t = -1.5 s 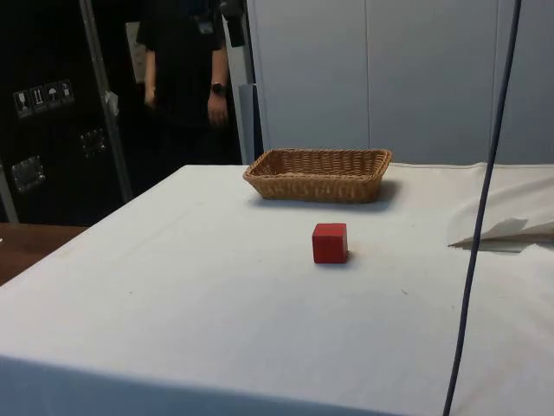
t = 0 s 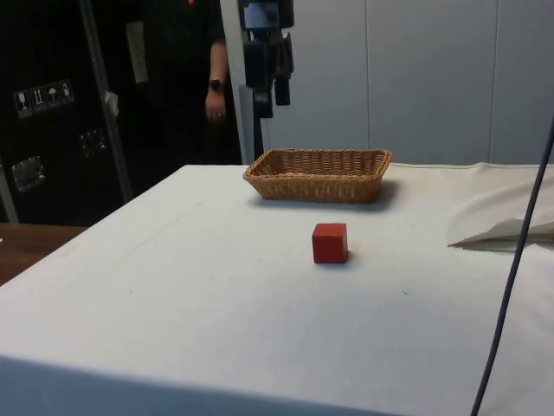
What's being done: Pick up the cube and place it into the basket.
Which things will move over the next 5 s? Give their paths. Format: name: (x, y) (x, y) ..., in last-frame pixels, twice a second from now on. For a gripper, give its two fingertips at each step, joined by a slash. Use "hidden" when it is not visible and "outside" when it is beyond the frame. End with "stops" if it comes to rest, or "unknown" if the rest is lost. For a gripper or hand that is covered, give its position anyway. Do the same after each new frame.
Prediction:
red cube: (330, 243) (330, 243) (330, 243) (330, 243) (330, 243) (330, 243) (330, 243) (331, 242) (326, 231) (320, 205) (306, 178)
gripper: (264, 116)/(283, 104) (289, 144)/(303, 129) (309, 170)/(320, 153) (317, 196)/(327, 176) (322, 218)/(332, 197) (326, 236)/(335, 213) (331, 253)/(338, 229) (333, 257)/(337, 240) (328, 248)/(332, 231) (323, 220)/(327, 205) (307, 192)/(312, 179)

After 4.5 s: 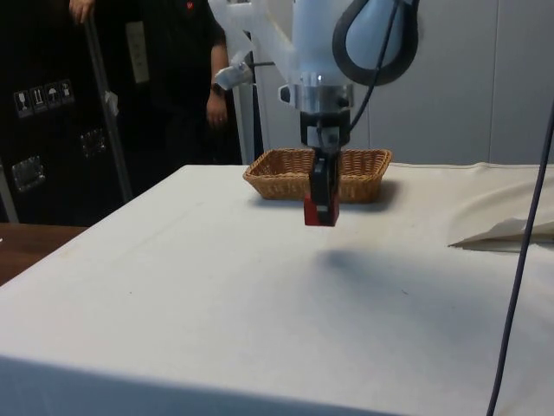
red cube: (321, 207) (306, 179) (299, 164) (296, 156) (294, 147) (298, 143) (305, 144) (305, 156) (305, 165) stops
gripper: (324, 222)/(328, 207) (308, 193)/(313, 180) (299, 178)/(305, 166) (296, 168)/(302, 157) (294, 158)/(299, 149) (298, 154)/(302, 145) (306, 156)/(309, 148) (306, 167)/(309, 158) (304, 174)/(308, 165) (301, 169)/(305, 159) (297, 165)/(303, 154)

